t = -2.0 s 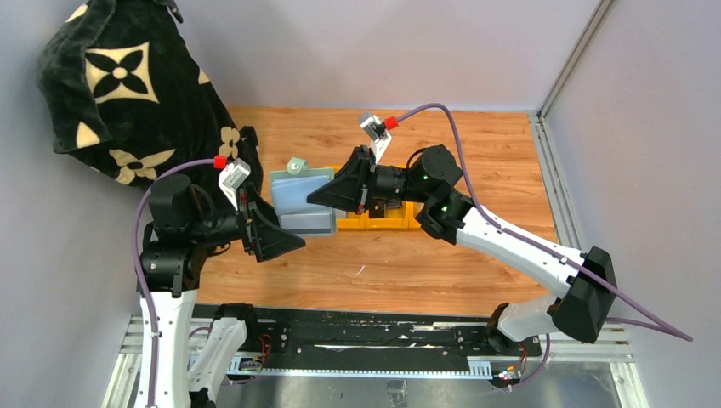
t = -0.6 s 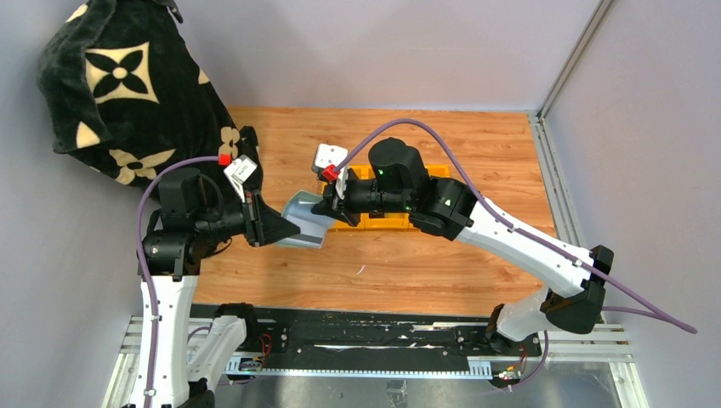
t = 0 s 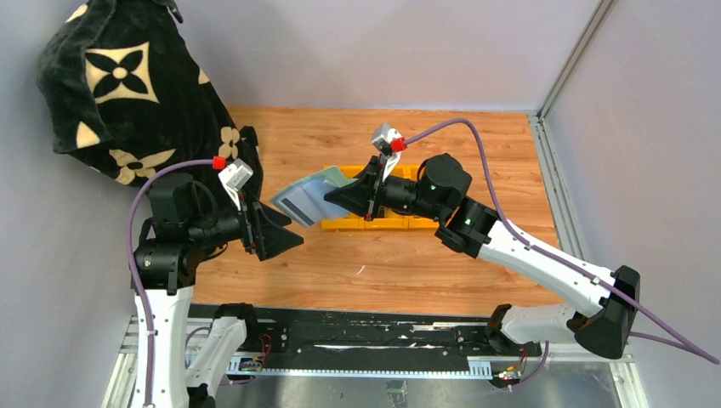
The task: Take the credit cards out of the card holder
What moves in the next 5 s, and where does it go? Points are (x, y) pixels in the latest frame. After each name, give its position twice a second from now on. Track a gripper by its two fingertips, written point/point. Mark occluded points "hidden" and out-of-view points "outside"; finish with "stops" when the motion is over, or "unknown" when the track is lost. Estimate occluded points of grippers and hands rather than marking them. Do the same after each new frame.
pale green card holder: (312, 196) (314, 200) (315, 204) (308, 200) (305, 199) (305, 219) (306, 229) stops
white card with dark stripe: (300, 206) (298, 211) (297, 214) (290, 206) (287, 204) (287, 218) (288, 226) stops
robot's left gripper: (291, 222)/(303, 238) (285, 202)/(300, 225) (276, 203)/(295, 238) (286, 203)/(294, 230) (290, 201)/(290, 203) (285, 205)/(286, 206) (284, 229)/(285, 230) (284, 233)/(285, 235) (292, 235)/(300, 256) (299, 242)/(302, 256) (301, 247)/(301, 251)
robot's right gripper: (324, 195)/(324, 195) (323, 190)/(323, 190) (332, 204)/(332, 204) (326, 199)/(326, 199) (323, 198)/(321, 187) (322, 188)/(330, 164) (308, 211)/(309, 187) (304, 235)/(302, 224) (302, 232)/(302, 232) (313, 242)/(313, 242) (321, 252)/(315, 241)

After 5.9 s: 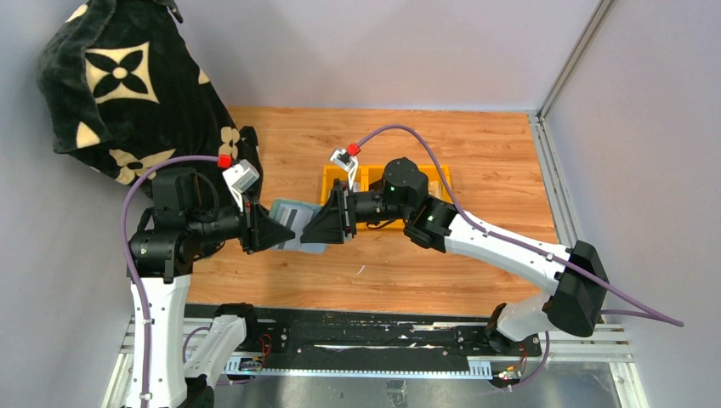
white card with dark stripe: (294, 223) (296, 222) (295, 221) (294, 221) (304, 228) (305, 229) (307, 229) (308, 229) (313, 229) (339, 209) (373, 180)
robot's right gripper: (300, 237)/(303, 230) (305, 235)/(308, 229) (304, 232)/(304, 231) (306, 231)/(306, 231) (316, 235)/(316, 235) (313, 231)/(312, 230) (320, 229)/(320, 229) (320, 229)/(320, 227) (314, 218)/(314, 218) (335, 214)/(335, 214) (380, 171)/(380, 171)

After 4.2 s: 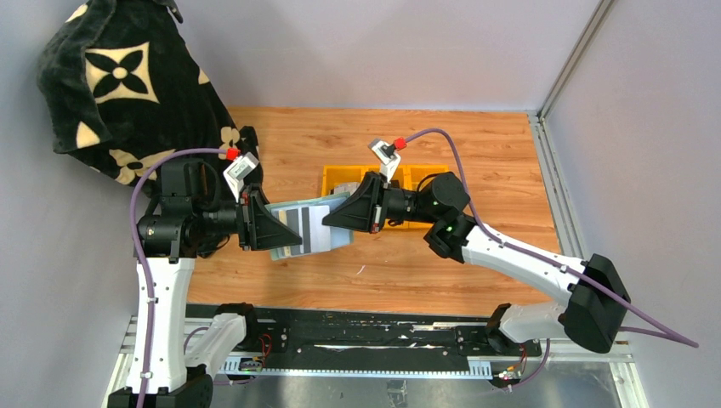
pale green card holder: (310, 227) (304, 216) (300, 213) (301, 216) (303, 220) (304, 224) (305, 228) (306, 231) (308, 230) (313, 230) (317, 230)
white card with dark stripe: (315, 229) (358, 194) (368, 182) (346, 193) (346, 197) (344, 198) (343, 198) (341, 198) hidden (344, 198) (345, 198)
robot's left gripper: (302, 237)/(302, 240) (300, 228)/(301, 231) (294, 223)/(296, 225) (296, 228)/(298, 231) (298, 231)/(299, 235) (298, 238)/(299, 242) stops
robot's right gripper: (323, 219)/(323, 219) (363, 190)/(363, 190) (362, 175)/(362, 175) (336, 184)/(336, 184) (333, 151)/(351, 150) (333, 176)/(335, 161) (325, 225)/(319, 206) (314, 220)/(314, 217) (318, 217)/(318, 217) (322, 215)/(322, 215) (325, 218)/(325, 218)

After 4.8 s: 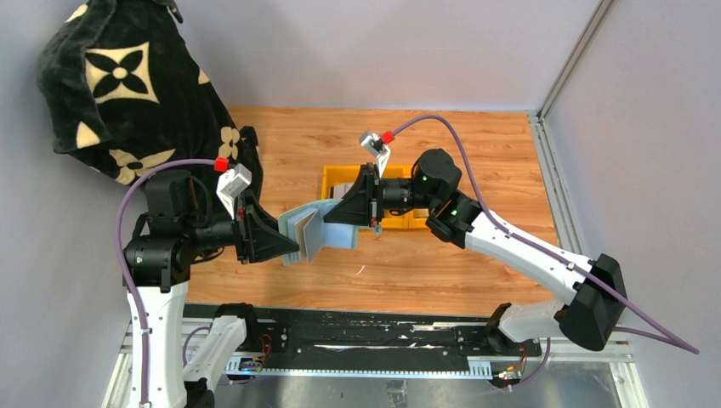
pale green card holder: (318, 230) (317, 229) (315, 230) (314, 231) (312, 229) (309, 221) (307, 219) (306, 219) (305, 223) stops
robot's left gripper: (299, 239)/(300, 245) (296, 230)/(299, 238) (299, 239)/(300, 244) (301, 237)/(301, 244) (301, 238)/(301, 241) (299, 228)/(300, 230) (298, 226)/(300, 228) (299, 227)/(300, 229) (300, 230)/(300, 232) stops
robot's right gripper: (324, 216)/(324, 216) (325, 222)/(325, 222) (325, 224)/(325, 224) (323, 226)/(323, 226) (325, 229)/(321, 221) (372, 180)/(379, 167) (323, 222)/(324, 212) (308, 228)/(308, 224) (307, 227)/(307, 227) (310, 233)/(310, 233) (318, 234)/(318, 234)

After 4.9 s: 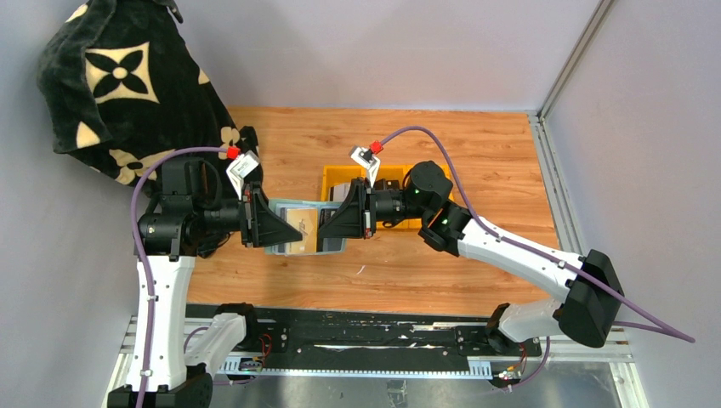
robot's right gripper: (317, 234)/(317, 234) (315, 233)/(315, 230) (309, 230)/(309, 230) (317, 233)/(317, 233) (318, 231)/(318, 231) (317, 230)/(316, 228) (311, 228)/(311, 227) (315, 234)/(315, 231) (308, 228)/(309, 225) stops

